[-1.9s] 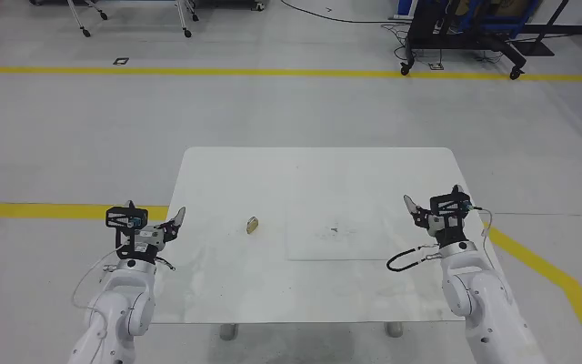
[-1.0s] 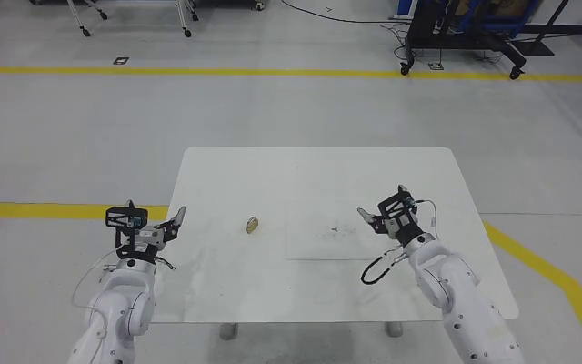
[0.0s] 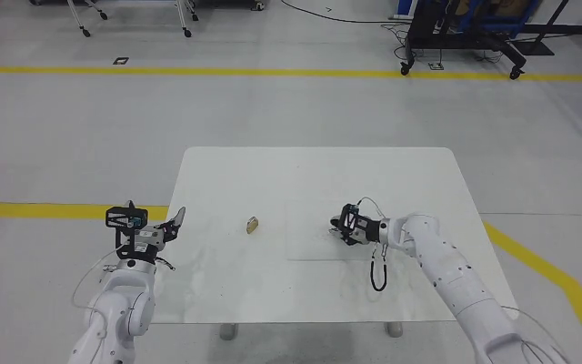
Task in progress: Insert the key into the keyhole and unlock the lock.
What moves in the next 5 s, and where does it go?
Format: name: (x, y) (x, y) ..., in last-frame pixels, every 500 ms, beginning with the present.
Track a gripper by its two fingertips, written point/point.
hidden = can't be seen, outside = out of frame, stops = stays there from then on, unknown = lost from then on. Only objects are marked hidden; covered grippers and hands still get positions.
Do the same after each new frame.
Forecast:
small silver key: (334, 229) (334, 225) (335, 222) (328, 218) (320, 213) (313, 211) (297, 211) (289, 211) (288, 210) stops
robot's left gripper: (130, 203)/(189, 210) (130, 203)/(189, 210) (130, 203)/(189, 210) (130, 203)/(189, 210) (130, 203)/(189, 210) (211, 204)/(228, 201) (268, 206)/(275, 212) (284, 207)/(290, 212) (285, 210)/(286, 210) (278, 198)/(278, 198) (272, 201)/(281, 208)
robot's right gripper: (329, 233)/(332, 222) (332, 226)/(332, 225) (334, 221)/(334, 221) (320, 216)/(320, 215) (317, 210)/(317, 209) (324, 197)/(324, 197) (302, 201)/(302, 200) (289, 199)/(289, 199) stops

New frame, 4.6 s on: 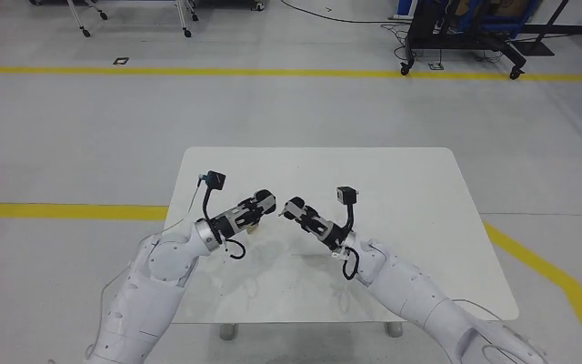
robot's left gripper: (276, 197)/(277, 197) (272, 202)/(283, 209) (282, 206)/(284, 208) (284, 208)/(284, 208) (282, 205)/(282, 205) (278, 207)/(289, 214) (286, 209)/(287, 210) (282, 205)/(282, 205) (277, 201)/(277, 202) (287, 221)/(288, 222) (286, 220)/(286, 220)
robot's right gripper: (286, 203)/(286, 203) (288, 199)/(288, 199) (288, 199)/(288, 199) (287, 198)/(287, 198) (288, 198)/(288, 198) (286, 199)/(286, 199) (287, 200)/(287, 200) (293, 203)/(289, 200) (302, 208)/(293, 202) (295, 224)/(293, 221) (294, 223)/(293, 221)

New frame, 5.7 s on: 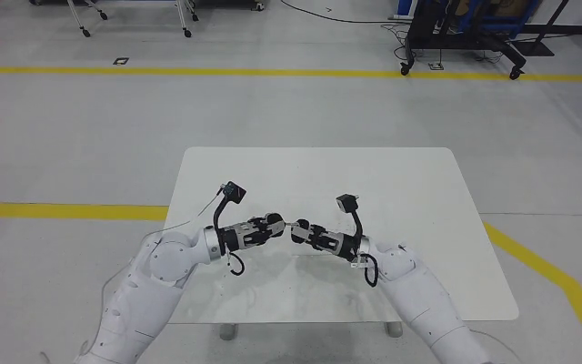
small silver key: (290, 224) (301, 217) (308, 213) (308, 213) (308, 213) (308, 212) (306, 205) (301, 200) (298, 206) stops
brass padlock: hidden hidden (252, 225) (253, 224) (255, 222) (259, 221) (264, 208) (268, 202) (277, 198) stops
robot's left gripper: (286, 223)/(286, 223) (241, 204)/(257, 213) (232, 207)/(263, 232) (249, 214)/(262, 225) (253, 218)/(253, 218) (259, 214)/(259, 214) (268, 195)/(268, 195) (271, 194)/(271, 194) (285, 192)/(285, 191) stops
robot's right gripper: (291, 229)/(291, 229) (303, 221)/(303, 221) (308, 218)/(308, 218) (308, 218)/(308, 218) (308, 218)/(308, 218) (308, 218)/(308, 218) (305, 207)/(305, 207) (305, 205)/(305, 205) (297, 211)/(298, 211) stops

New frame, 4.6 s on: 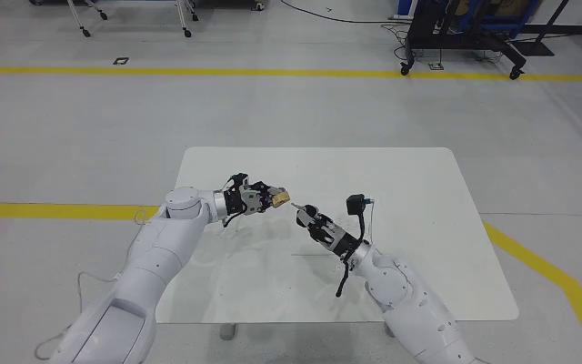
brass padlock: (279, 197) (279, 197) (279, 197) (280, 196) (287, 194) (290, 194) stops
robot's right gripper: (298, 211)/(298, 211) (301, 214)/(301, 214) (301, 214)/(301, 214) (300, 213)/(300, 213) (298, 208)/(298, 208) (299, 205)/(299, 206) (296, 207)/(296, 207) (295, 200)/(299, 213) (303, 201)/(304, 210) (302, 203)/(302, 203) (307, 186)/(310, 211)

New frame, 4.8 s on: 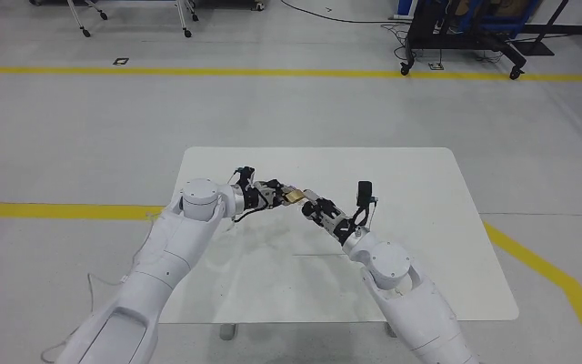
small silver key: (300, 201) (300, 204) (299, 204) (298, 197) (297, 190) (295, 183) (293, 182) (295, 188) (297, 193) stops
brass padlock: (293, 195) (293, 199) (293, 200) (292, 193) (291, 185) (290, 177) (288, 173) (290, 178) (293, 183) stops
robot's left gripper: (296, 190)/(296, 189) (298, 197)/(298, 196) (303, 200)/(303, 199) (303, 198)/(303, 198) (303, 196)/(303, 195) (294, 171)/(294, 171) (290, 164)/(290, 164) (294, 171)/(294, 171) (296, 174)/(296, 174) (298, 176)/(298, 176) (297, 171)/(297, 171)
robot's right gripper: (305, 190)/(307, 204) (312, 183)/(312, 207) (302, 191)/(302, 196) (302, 198)/(302, 198) (302, 198)/(302, 198) (305, 191)/(308, 207) (304, 191)/(295, 214) (297, 191)/(292, 201) (299, 192)/(296, 198) (298, 196)/(298, 196) (304, 193)/(304, 194)

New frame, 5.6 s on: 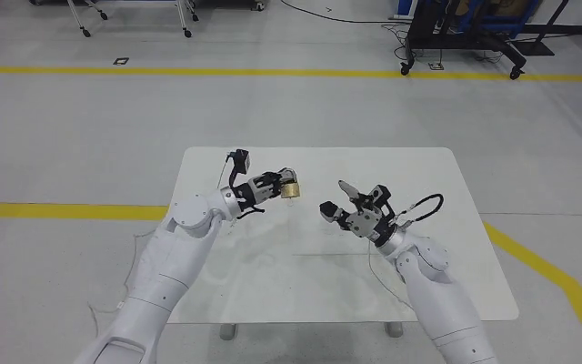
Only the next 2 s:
small silver key: (290, 199) (318, 242) stops
brass padlock: (289, 186) (313, 231) stops
robot's left gripper: (296, 172)/(296, 172) (312, 222)/(313, 222) (305, 225)/(313, 223) (289, 209)/(314, 187) (249, 171)/(274, 149)
robot's right gripper: (342, 180)/(320, 208) (408, 177)/(371, 206) (408, 177)/(372, 206) (408, 177)/(372, 206) (515, 163)/(451, 179)

